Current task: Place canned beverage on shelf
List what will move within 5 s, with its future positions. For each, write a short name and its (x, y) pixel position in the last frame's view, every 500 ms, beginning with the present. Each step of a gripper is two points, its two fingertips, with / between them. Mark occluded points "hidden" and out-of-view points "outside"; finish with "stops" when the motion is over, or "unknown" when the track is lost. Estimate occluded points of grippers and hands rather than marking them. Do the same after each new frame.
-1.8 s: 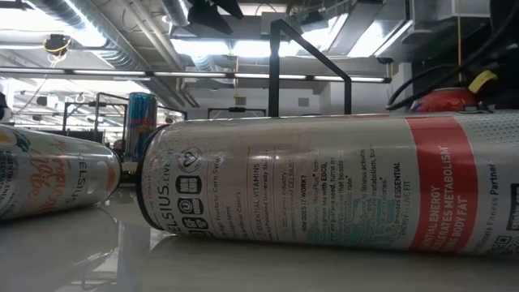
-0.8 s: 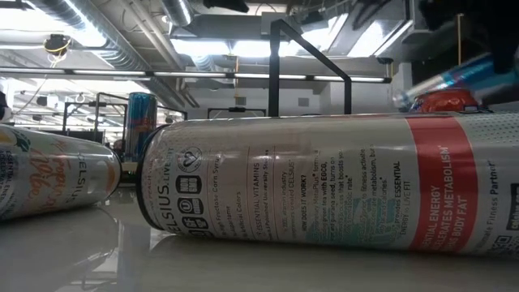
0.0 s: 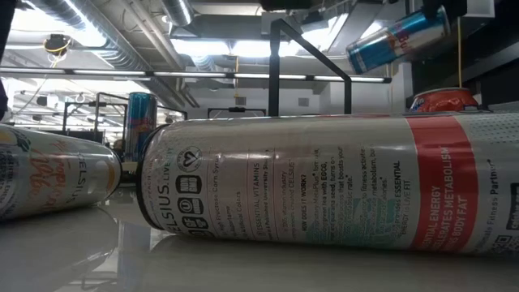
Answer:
blue Red Bull can: (398, 41) (361, 18) (347, 20) (338, 16) (333, 7) (331, 6) (329, 8) (325, 10) (313, 12) (315, 14) (317, 15)
robot's left gripper: (313, 5)/outside (327, 16)/(330, 4) (329, 20)/(331, 8) (320, 36)/(318, 22) (319, 38)/(316, 25) (320, 33)/(317, 24) (320, 34)/(317, 25) (317, 38)/(315, 29) (290, 42)/(294, 32) (300, 35)/(310, 25) (313, 36)/(325, 25)
robot's right gripper: (428, 19)/(435, 38) outside/(388, 25) outside/(374, 25) outside/(371, 20) outside/(358, 8) outside/(357, 8) outside/(355, 13) outside/(357, 25) outside/(330, 25) outside/(351, 13) outside

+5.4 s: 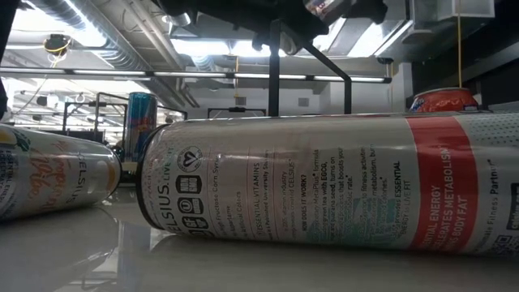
blue Red Bull can: (319, 16) (318, 16) (317, 16) (316, 18) (314, 21) (313, 22) (311, 31) (299, 58) (280, 93) (285, 104) (297, 110)
robot's left gripper: (313, 40)/(325, 31) (313, 40)/(325, 32) (313, 40)/(325, 32) (311, 42)/(323, 34) (310, 43)/(324, 33) (312, 42)/(327, 31) (293, 37)/(309, 20) (251, 24)/(259, 6) (244, 32)/(250, 17) (242, 37)/(247, 22) (242, 37)/(247, 22)
robot's right gripper: outside/(340, 16) outside/(330, 15) outside/(322, 28) outside/(322, 21) outside/(318, 21) (322, 1)/(319, 23) (320, 4)/(317, 26) (300, 39)/(299, 59) (284, 69)/(284, 89) (292, 80)/(292, 97) (300, 83)/(300, 99)

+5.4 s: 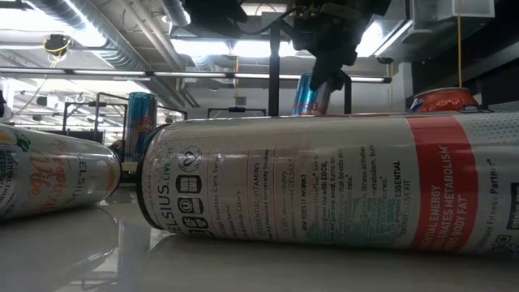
robot's left gripper: (242, 37)/(247, 22) (242, 37)/(247, 22) (242, 37)/(247, 22) (242, 37)/(247, 22) (242, 37)/(247, 22) (242, 37)/(247, 22) (244, 35)/(250, 19) (283, 33)/(292, 11) (314, 55)/(329, 33) (307, 78)/(320, 60) (300, 94)/(312, 78)
robot's right gripper: (312, 89)/(312, 104) (310, 88)/(310, 103) (310, 88)/(309, 103) (310, 88)/(310, 103) (309, 88)/(309, 103) (308, 86)/(308, 104) (309, 80)/(309, 103) (327, 30)/(326, 55) (339, 25)/(337, 49) stops

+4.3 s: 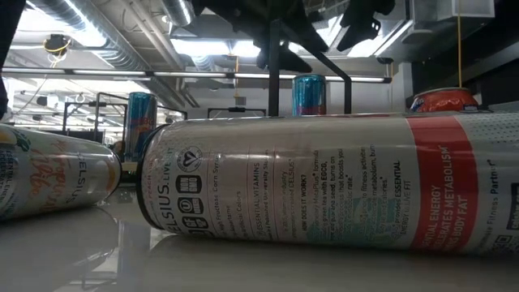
blue Red Bull can: (309, 117) (309, 117) (309, 117) (309, 117) (306, 117) (276, 105) (235, 102) (191, 108) (178, 125) stops
robot's left gripper: (311, 72)/(326, 52) (302, 88)/(315, 71) (300, 104)/(313, 93) (307, 107)/(322, 98) (310, 103)/(319, 97) (285, 78)/(291, 73) (231, 74)/(235, 68) (195, 93)/(199, 89) (182, 112)/(187, 110) stops

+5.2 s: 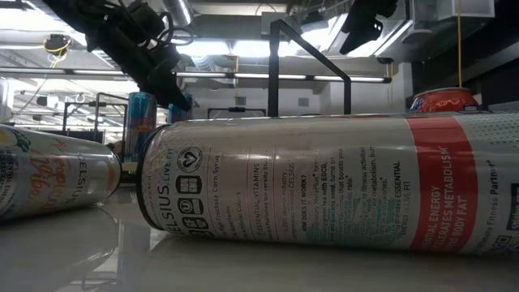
robot's right gripper: (342, 33)/(341, 53) (342, 33)/(341, 53) (342, 33)/(341, 53) (333, 26)/(333, 48) (315, 34)/(317, 54) (281, 54)/(286, 70) (236, 58)/(246, 72) (235, 75)/(245, 86) stops

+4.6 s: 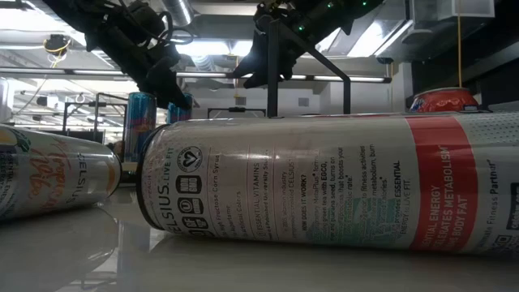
robot's left gripper: (183, 114)/(189, 110) (182, 114)/(190, 109) (187, 103)/(196, 98) (199, 83)/(206, 75) (219, 57)/(225, 41) (224, 31)/outside (197, 10)/outside (64, 15)/outside outside outside outside
robot's right gripper: (235, 75)/(245, 86) (235, 75)/(245, 86) (238, 69)/(247, 80) (266, 47)/(276, 53) (291, 36)/(300, 39) (298, 43)/(305, 45) stops

